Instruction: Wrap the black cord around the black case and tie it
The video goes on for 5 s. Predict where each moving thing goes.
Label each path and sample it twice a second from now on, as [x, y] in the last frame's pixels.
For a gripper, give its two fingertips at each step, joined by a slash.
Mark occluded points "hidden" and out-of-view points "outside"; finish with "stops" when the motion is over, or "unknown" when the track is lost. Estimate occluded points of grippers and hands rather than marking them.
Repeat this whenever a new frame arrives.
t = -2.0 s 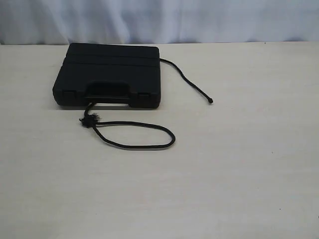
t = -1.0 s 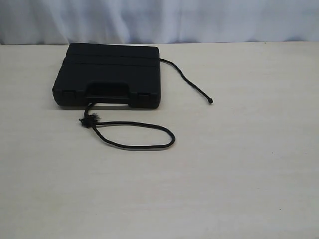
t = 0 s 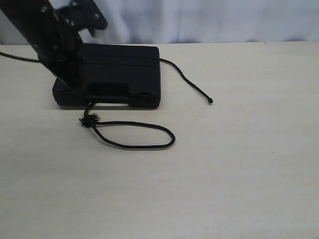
black plastic case: [108, 76] [108, 76] [108, 76] [108, 76] [96, 77] [92, 79] [96, 87] [96, 87] [95, 81] [93, 72] [93, 71]
black cord with knotted loop: [140, 116] [140, 116] [140, 116] [140, 116] [141, 119] [141, 121] [141, 121] [141, 121] [141, 122] stops
robot's left gripper: [79, 80]/[79, 80] [108, 89]/[111, 102] [114, 89]/[117, 103] [114, 96]/[116, 107] [101, 93]/[101, 100] [93, 84]/[93, 85] [95, 103]/[94, 106] [103, 108]/[97, 125] [98, 108]/[95, 115] [90, 70]/[86, 80] [90, 71]/[86, 81]
robot's right gripper: outside outside outside outside outside outside [211, 13]/[213, 12] [211, 14]/[213, 13] [209, 21]/[212, 19] [162, 58]/[177, 37] [150, 60]/[164, 38]

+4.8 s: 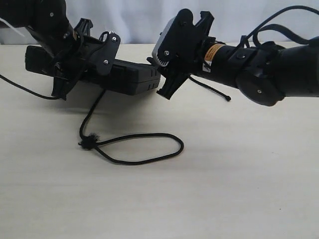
black plastic case: [93, 71] [93, 71] [93, 71] [93, 71] [93, 70] [95, 65] [99, 58] [99, 57] [100, 56] [104, 55] [119, 52]
black cord with knotted loop: [141, 124] [141, 124] [141, 124] [141, 124] [141, 124] [141, 125] [141, 125] [141, 125] [139, 124] [135, 118] [118, 92]
robot's left gripper: [90, 71]/[86, 81] [90, 71]/[86, 81] [90, 71]/[86, 81] [90, 70]/[86, 80] [92, 71]/[88, 81] [88, 51]/[81, 76] [64, 91]/[53, 112] [95, 132]/[82, 149] [103, 136]/[92, 153] [70, 133]/[69, 138] [40, 107]/[41, 111]
robot's right gripper: [150, 61]/[164, 38] [148, 74]/[170, 32] [140, 105]/[156, 65] [126, 101]/[138, 61] [127, 92]/[133, 67] [128, 84]/[138, 61] [130, 81]/[141, 59] [130, 81]/[141, 59] [130, 82]/[141, 59] [135, 73]/[150, 54] [145, 79]/[160, 60]

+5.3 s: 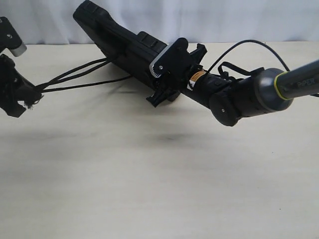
black plastic case: [128, 51] [128, 51] [128, 51] [128, 51] [128, 51] [128, 51] [128, 51] [128, 51] [128, 51] [132, 50] [136, 49]
black cord with knotted loop: [107, 76] [105, 62] [105, 54] [111, 60] [113, 62] [114, 58] [119, 59] [127, 64] [132, 71] [125, 83] [117, 95]
robot's left gripper: [36, 94]/[38, 97] [28, 60]/[31, 64] [20, 45]/[23, 50] [45, 58]/[48, 62] [62, 68]/[64, 73] [47, 33]/[50, 38] [73, 69]/[75, 73] [90, 97]/[91, 101] [84, 61]/[86, 65] [68, 55]/[71, 59] [69, 97]/[69, 102]
robot's right gripper: [147, 75]/[164, 58] [148, 75]/[165, 58] [148, 75]/[165, 58] [148, 75]/[165, 58] [148, 75]/[165, 58] [148, 75]/[165, 58] [148, 75]/[165, 58] [148, 75]/[165, 58] [148, 75]/[165, 58] [148, 76]/[165, 59] [154, 73]/[172, 58]

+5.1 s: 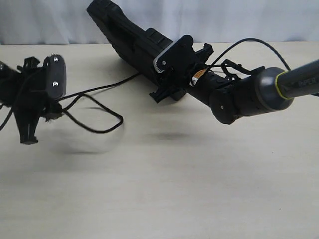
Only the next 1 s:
black cord with knotted loop: [116, 97] [113, 105] [111, 111]
robot's left gripper: [59, 111]/[59, 116] [54, 132]/[53, 148] [67, 115]/[64, 142]

